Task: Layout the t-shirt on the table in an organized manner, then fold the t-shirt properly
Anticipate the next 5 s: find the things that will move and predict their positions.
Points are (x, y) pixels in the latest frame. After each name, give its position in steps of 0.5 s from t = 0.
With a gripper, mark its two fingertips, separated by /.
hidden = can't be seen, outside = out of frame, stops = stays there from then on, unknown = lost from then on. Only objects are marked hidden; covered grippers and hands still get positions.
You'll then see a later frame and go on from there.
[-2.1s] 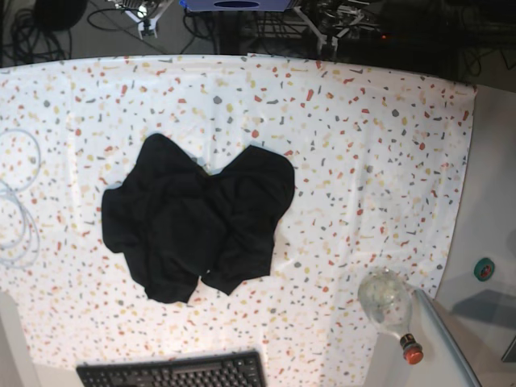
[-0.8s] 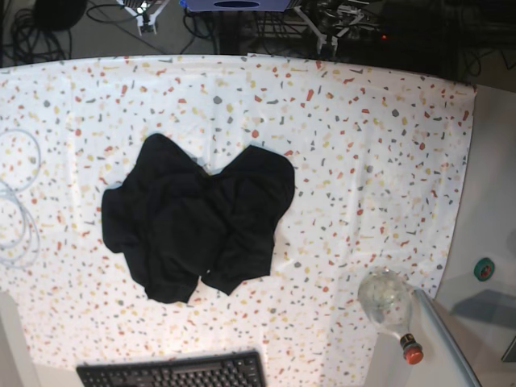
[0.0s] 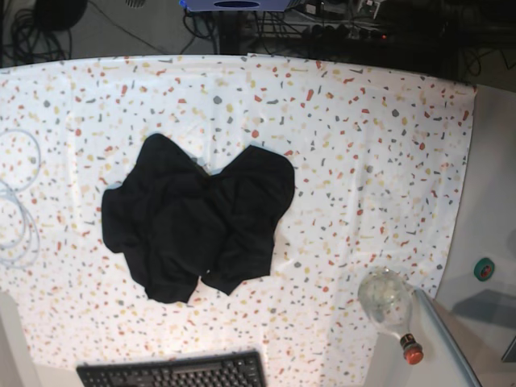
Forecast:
black t-shirt: (196, 219) (196, 219) (196, 219) (196, 219) (196, 219) (196, 219) (196, 219) (197, 217) (200, 207) (204, 197) (200, 199)
robot's left gripper: (360, 1)/(360, 1) (370, 68)/(369, 68) (394, 124)/(394, 124) (443, 125)/(414, 129) (389, 156)/(362, 156) (379, 139)/(353, 138) (365, 166)/(339, 164) (325, 172)/(296, 173) (296, 177)/(271, 176) (294, 169)/(291, 169) (324, 301)/(321, 301)
robot's right gripper: outside (69, 95)/(69, 95) (220, 218)/(200, 224) (264, 229)/(234, 238) (171, 255)/(138, 252) (177, 238)/(150, 239) (175, 240)/(159, 241) (181, 232)/(142, 222) (180, 235)/(152, 226) (139, 204)/(137, 204) (110, 301)/(108, 301)

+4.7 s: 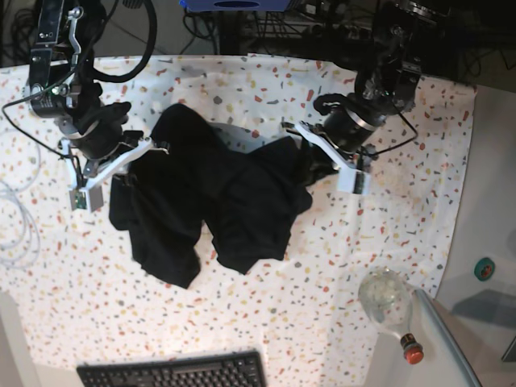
black t-shirt: (206, 193) (196, 203) (187, 212) (180, 217) (183, 209) (183, 208) (183, 208) (183, 208) (179, 205) (172, 197) (164, 188)
robot's left gripper: (305, 183)/(303, 183) (319, 368)/(317, 368) (295, 346)/(292, 346) (352, 173)/(350, 173) (359, 156)/(357, 156) (438, 165)/(408, 170) (447, 153)/(422, 160) (446, 150)/(420, 157) (446, 148)/(421, 153) (411, 148)/(407, 148) (427, 146)/(423, 146)
robot's right gripper: (137, 188)/(135, 188) (52, 365)/(50, 364) outside (21, 153)/(20, 152) (29, 159)/(13, 148) (152, 146)/(127, 151) (194, 140)/(168, 146) (163, 141)/(162, 141) (79, 107)/(78, 107) (19, 88)/(19, 88) (40, 90)/(32, 89)

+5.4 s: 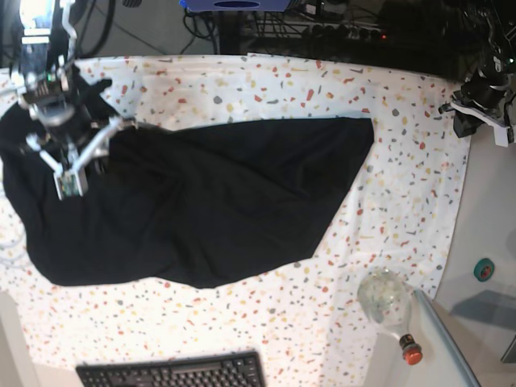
black t-shirt: (164, 188) (164, 188) (164, 188) (164, 188) (166, 189) (166, 188) (168, 184) (172, 179) (169, 184) (161, 200) (141, 216)
robot's left gripper: (462, 132)/(458, 133) (471, 112)/(447, 117) (472, 113)/(446, 118) (472, 113)/(446, 118) (470, 114)/(445, 119) (475, 117)/(449, 122) (479, 130)/(453, 135) (480, 136)/(453, 141) (479, 129)/(454, 134) (473, 130)/(459, 132) (473, 128)/(458, 131)
robot's right gripper: (111, 188)/(96, 190) (245, 227)/(229, 233) (269, 227)/(242, 234) (256, 218)/(244, 221) (270, 229)/(268, 230) (285, 189)/(284, 190) (287, 139)/(286, 139) (283, 85)/(262, 108) (225, 177)/(225, 177) (199, 237)/(199, 237) (213, 256)/(213, 256)

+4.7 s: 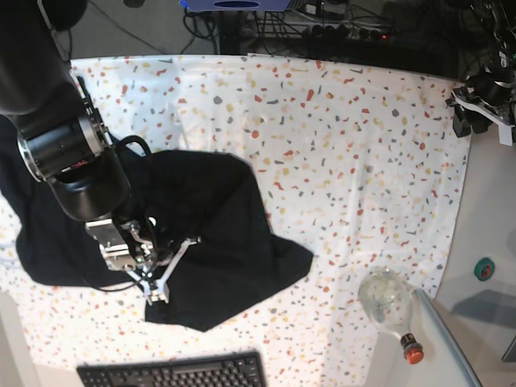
black t-shirt: (142, 216) (140, 215) (140, 215) (140, 215) (140, 215) (140, 215) (146, 214) (151, 213) (153, 213) (154, 212) (157, 208)
robot's left gripper: (474, 130)/(459, 133) (474, 129)/(458, 132) (474, 129)/(458, 132) (473, 129)/(458, 132) (473, 125)/(457, 128) (473, 124)/(457, 127) (474, 129)/(459, 132) (483, 117)/(461, 123) (372, 158)/(343, 162) (329, 185)/(302, 192) (329, 179)/(328, 179)
robot's right gripper: (165, 255)/(165, 255) (231, 254)/(205, 254) (231, 229)/(207, 222) (225, 234)/(201, 228) (224, 220)/(202, 212) (221, 223)/(220, 222) (287, 213)/(286, 214) (330, 176)/(319, 185) (178, 220)/(157, 223) (97, 168)/(78, 165) (12, 134)/outside

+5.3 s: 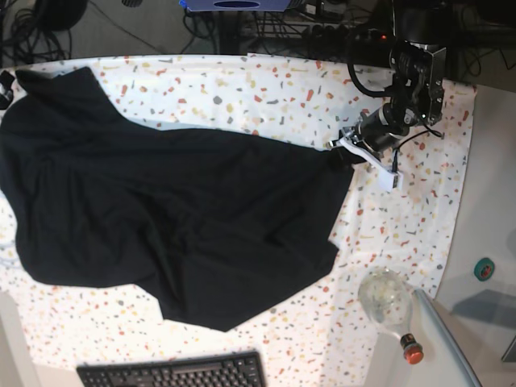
black t-shirt: (160, 205) (163, 203) (195, 218) (193, 218) (194, 218) (193, 217) (191, 214) (188, 211) (186, 209) (185, 208) (183, 206)
robot's left gripper: (333, 168)/(332, 168) (340, 163)/(339, 163) (361, 162)/(360, 163) stops
robot's right gripper: (2, 111)/outside (18, 134)/(18, 134) (57, 205)/(57, 205) (23, 169)/(4, 155) (72, 142)/(52, 129) (74, 121)/(62, 112) (84, 99)/(83, 99) (150, 102)/(149, 102) (84, 126)/(63, 125) (71, 101)/(55, 94) (92, 112)/(75, 107)

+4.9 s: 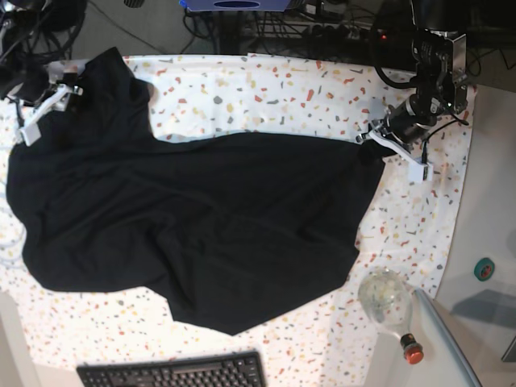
black t-shirt: (183, 206) (183, 206) (185, 231) (166, 302) (150, 346) (155, 309) (170, 240) (174, 225) (175, 223) stops
robot's left gripper: (364, 162)/(363, 162) (364, 161)/(363, 162) (353, 193)/(352, 193) outside outside (336, 225)/(335, 225) (356, 164)/(355, 164) (356, 155)/(355, 155) stops
robot's right gripper: (90, 109)/(73, 105) (72, 104)/(72, 104) (2, 183)/(1, 183) outside outside (18, 168)/(17, 168) (24, 127)/(23, 127) (49, 114)/(34, 105) (72, 85)/(68, 85) (103, 90)/(103, 90) (76, 101)/(75, 101)

